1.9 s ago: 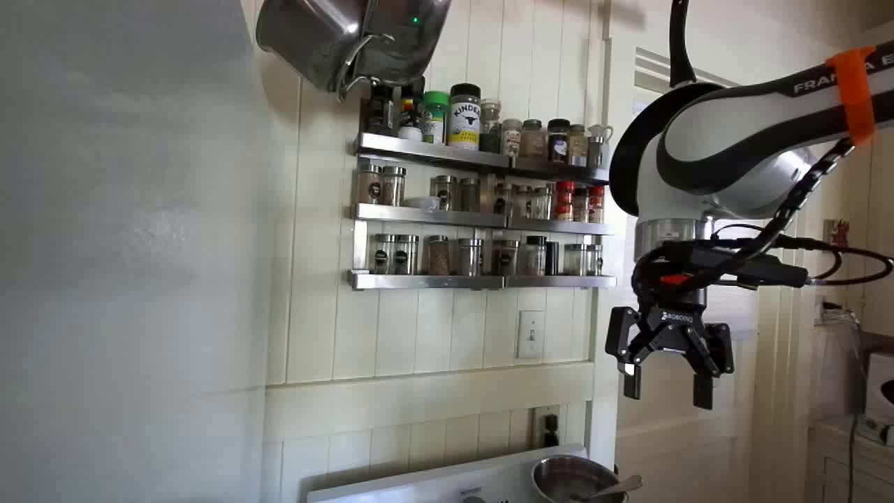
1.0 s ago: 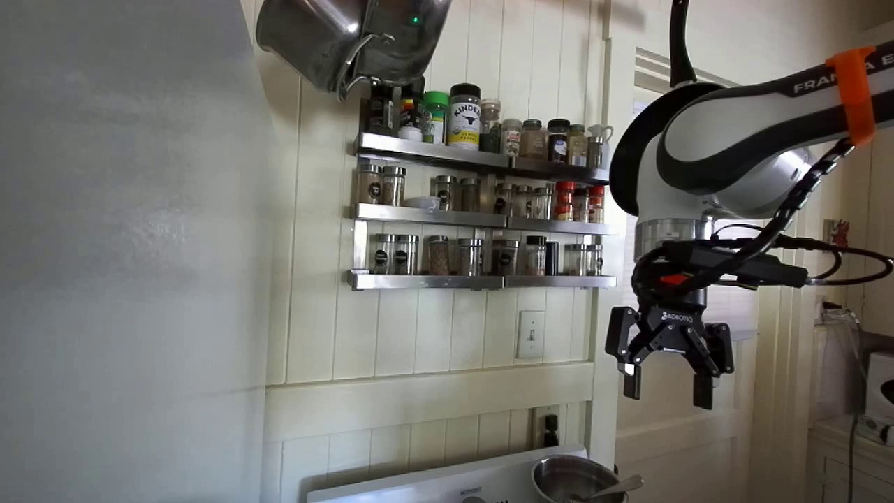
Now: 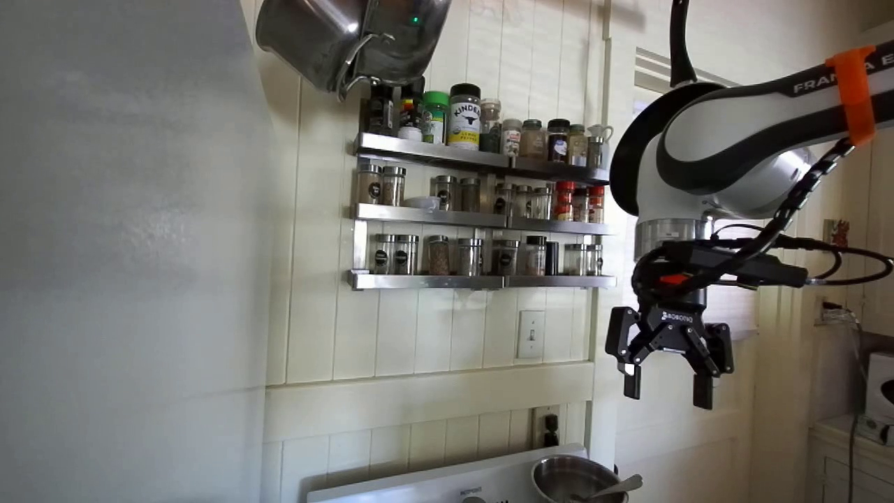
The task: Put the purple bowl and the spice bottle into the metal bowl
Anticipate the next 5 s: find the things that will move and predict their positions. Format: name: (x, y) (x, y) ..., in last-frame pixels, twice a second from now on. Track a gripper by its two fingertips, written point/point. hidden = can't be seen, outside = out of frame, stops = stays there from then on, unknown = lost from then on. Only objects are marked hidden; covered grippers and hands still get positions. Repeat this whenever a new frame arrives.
gripper: (701, 408)/(636, 400) (701, 408)/(636, 400) (701, 408)/(636, 400) (701, 408)/(636, 400) (701, 408)/(636, 400) (701, 408)/(636, 400) (708, 419)/(643, 413) (714, 432)/(658, 445) (666, 440)/(616, 461) (620, 481)/(552, 487) (618, 487)/(549, 492)

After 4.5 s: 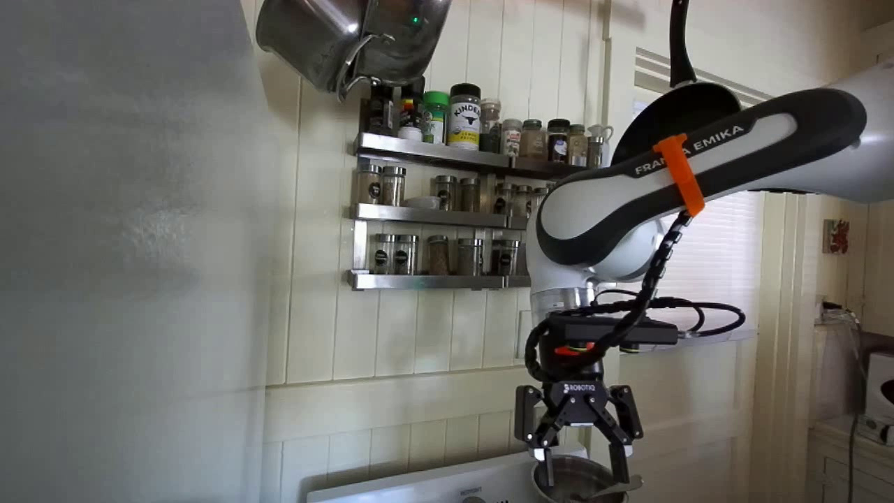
gripper: (622, 479)/(554, 485) (619, 485)/(550, 490) outside outside outside outside outside outside outside outside outside

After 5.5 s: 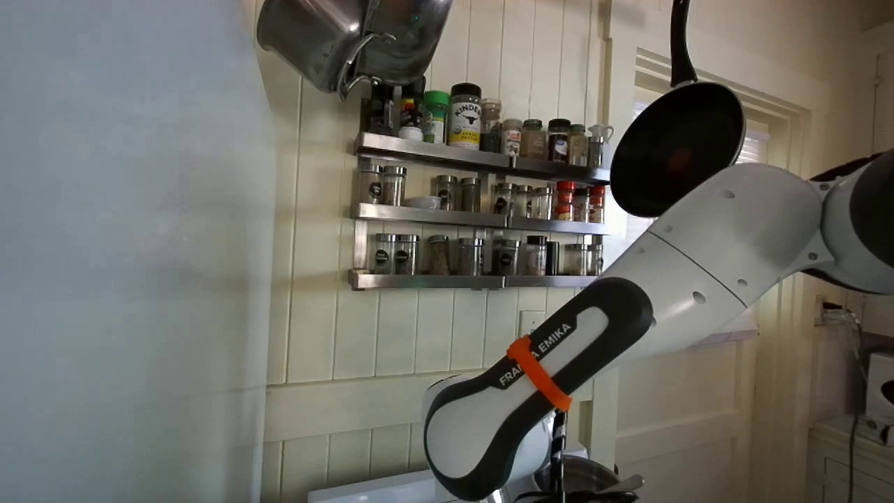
purple bowl: hidden hidden hidden hidden hidden (612, 415) (617, 407) (604, 419) (590, 446) (575, 459) (572, 479)
gripper: outside outside outside outside outside (642, 451)/(640, 449) (646, 436)/(644, 435) (634, 445)/(632, 444) (618, 470)/(616, 469) (604, 481)/(602, 480) (609, 490)/(586, 474)

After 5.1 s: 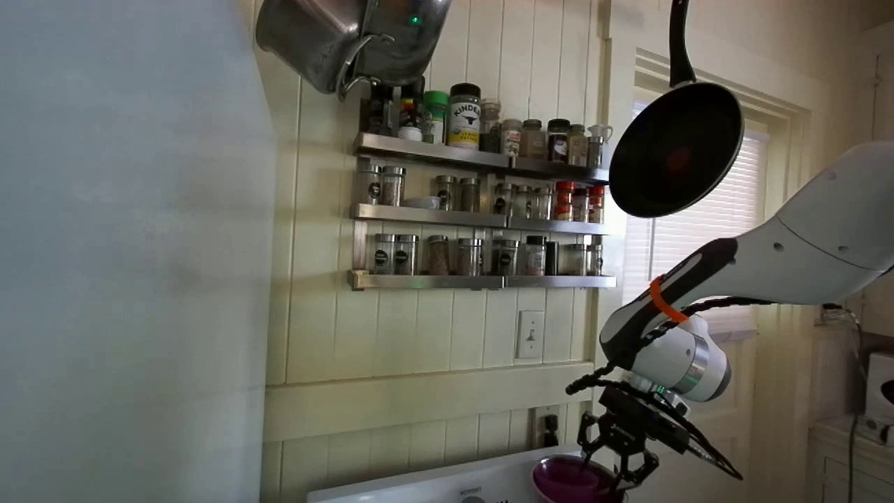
gripper: (610, 492)/(584, 473) (616, 502)/(567, 472) outside/(569, 492) outside/(567, 494) outside/(545, 502) outside (524, 496)/(479, 497) (513, 498)/(469, 502) (511, 502)/outside outside outside

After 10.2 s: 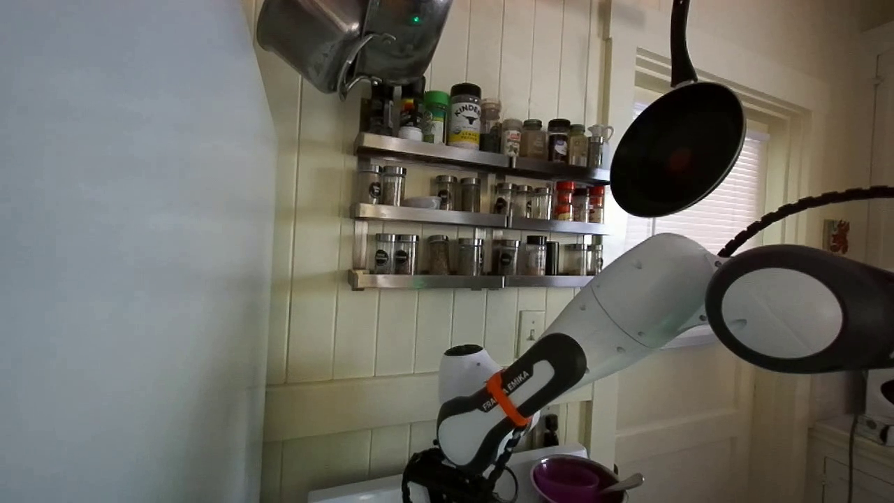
gripper: outside (463, 499)/(441, 489) (477, 463)/(456, 450) (522, 435)/(503, 419) (578, 448)/(560, 427) (613, 439)/(596, 417) (601, 451)/(584, 429) (591, 462)/(575, 441) (573, 495)/(555, 475) (580, 502)/(553, 472) (564, 466)/(533, 430)

